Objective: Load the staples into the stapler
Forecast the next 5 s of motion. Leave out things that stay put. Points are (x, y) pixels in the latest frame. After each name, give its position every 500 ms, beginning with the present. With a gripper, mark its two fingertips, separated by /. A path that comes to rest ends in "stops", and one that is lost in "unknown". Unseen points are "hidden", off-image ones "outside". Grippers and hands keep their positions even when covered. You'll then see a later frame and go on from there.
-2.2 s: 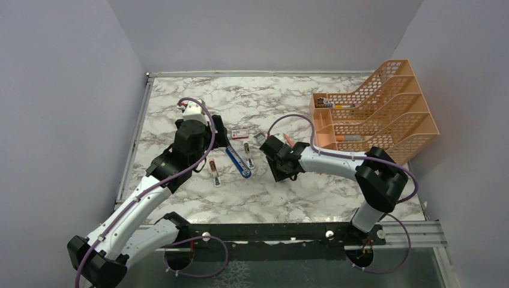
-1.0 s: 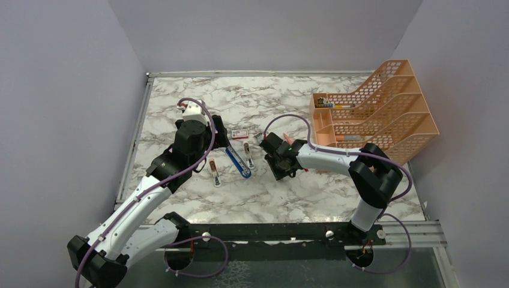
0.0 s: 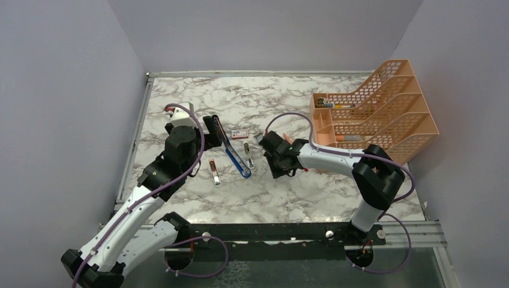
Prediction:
robot's left gripper: (193, 130)/(217, 127) (181, 126)/(205, 120) (154, 126)/(179, 114) (145, 130)/(170, 116) stops
robot's right gripper: (274, 175)/(277, 174) (237, 172)/(240, 171) (216, 174)/(219, 173) (214, 175)/(217, 174) stops

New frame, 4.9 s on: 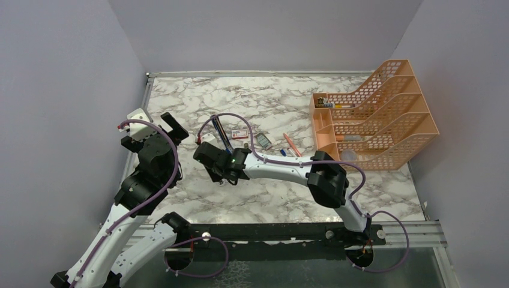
robot's right gripper: (212, 175)/(215, 173) (212, 180)/(216, 178) (211, 179)/(215, 177) (212, 180)/(216, 177) (214, 180)/(217, 178) (217, 178)/(218, 177) (218, 175)/(219, 174) (218, 175)/(219, 175) (256, 174)/(258, 173) (280, 171)/(281, 170) (283, 174)/(285, 173)

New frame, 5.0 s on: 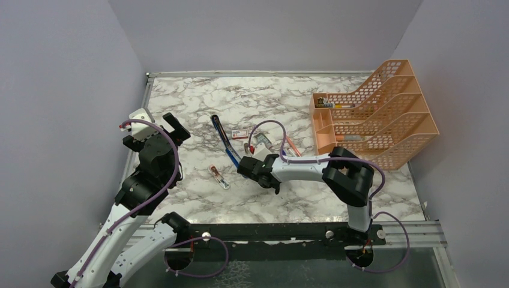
robot's right gripper: (283, 174)/(285, 173) (276, 181)/(279, 179) (273, 180)/(277, 177) (273, 177)/(283, 173) (275, 180)/(281, 177) (276, 179)/(279, 178) (276, 179)/(278, 178) (253, 175)/(255, 173) (227, 179)/(229, 177) (219, 180)/(222, 178) (220, 181)/(222, 179)

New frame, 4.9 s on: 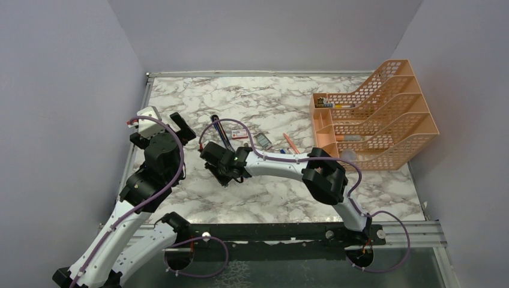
robot's left gripper: (156, 131)/(182, 119) (156, 131)/(182, 119) (156, 131)/(182, 119) (156, 131)/(182, 119) (157, 132)/(182, 119) (160, 131)/(185, 119) (182, 125)/(208, 119) (195, 125)/(221, 122) (206, 128)/(229, 125) (210, 129)/(232, 126) (214, 132)/(233, 129)
robot's right gripper: (220, 181)/(222, 179) (220, 181)/(222, 179) (220, 182)/(222, 180) (221, 182)/(223, 180) (221, 183)/(226, 179) (239, 165)/(245, 162) (273, 158)/(280, 157) (280, 161)/(285, 160) (278, 153)/(283, 152) (282, 134)/(286, 134) (275, 139)/(280, 139)

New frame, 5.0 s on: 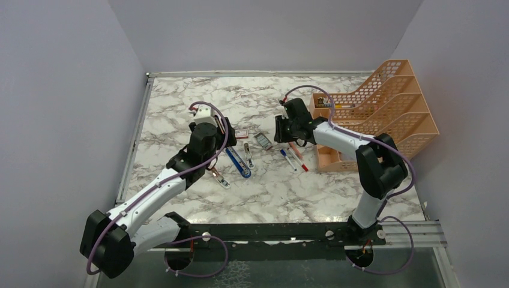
robot's right gripper: (275, 139)/(280, 138) (266, 140)/(270, 139) (263, 145)/(266, 144) (263, 146)/(267, 144) (264, 145)/(266, 144) (264, 140)/(265, 140) (264, 145)/(268, 143) (263, 146)/(267, 144) (263, 145)/(265, 144) (264, 141)/(266, 140) (268, 164)/(270, 163)

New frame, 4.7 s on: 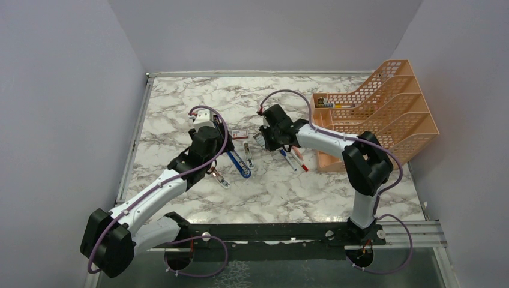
robot's left gripper: (212, 139)/(230, 136) (211, 139)/(230, 136) (211, 138)/(229, 135) (211, 138)/(229, 134) (211, 137)/(229, 134) (208, 128)/(228, 125) (206, 129)/(226, 126) stops
robot's right gripper: (267, 147)/(269, 146) (268, 169)/(271, 167) (265, 164)/(272, 161) (265, 166)/(273, 163) (270, 169)/(277, 167) (270, 170)/(278, 168) (271, 165)/(276, 165) stops

